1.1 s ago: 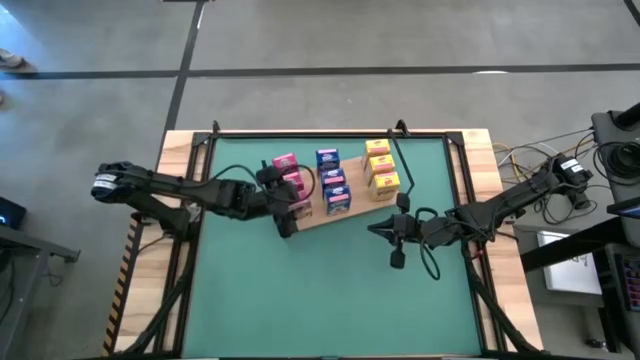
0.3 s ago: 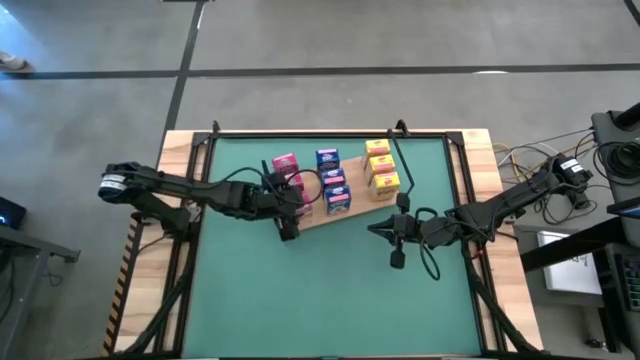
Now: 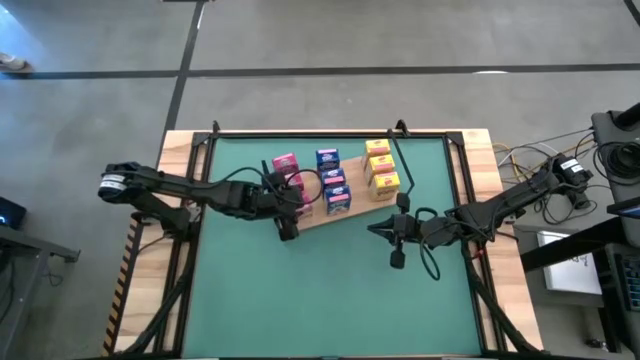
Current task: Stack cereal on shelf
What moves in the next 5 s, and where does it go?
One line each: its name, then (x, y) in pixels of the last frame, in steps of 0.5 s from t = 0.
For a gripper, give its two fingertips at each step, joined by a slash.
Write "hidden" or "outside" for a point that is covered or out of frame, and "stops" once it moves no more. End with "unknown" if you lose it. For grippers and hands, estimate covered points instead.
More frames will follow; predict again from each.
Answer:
robot's left gripper: (298, 198)/(302, 211) (299, 202)/(302, 213) (299, 203)/(302, 214) (298, 200)/(301, 215) (287, 200)/(289, 216) (277, 208)/(277, 225) (263, 195)/(264, 208) (258, 186)/(260, 196) (250, 185)/(253, 195) (247, 188)/(249, 198) (251, 194)/(253, 203)
robot's right gripper: (367, 228)/(367, 228) (367, 228)/(367, 228) (367, 228)/(367, 228) (367, 228)/(367, 228) (369, 229)/(369, 229) (380, 225)/(380, 225) (388, 209)/(388, 209) (388, 195)/(388, 195) (395, 194)/(395, 194) (408, 195)/(408, 195) (407, 197)/(407, 197)

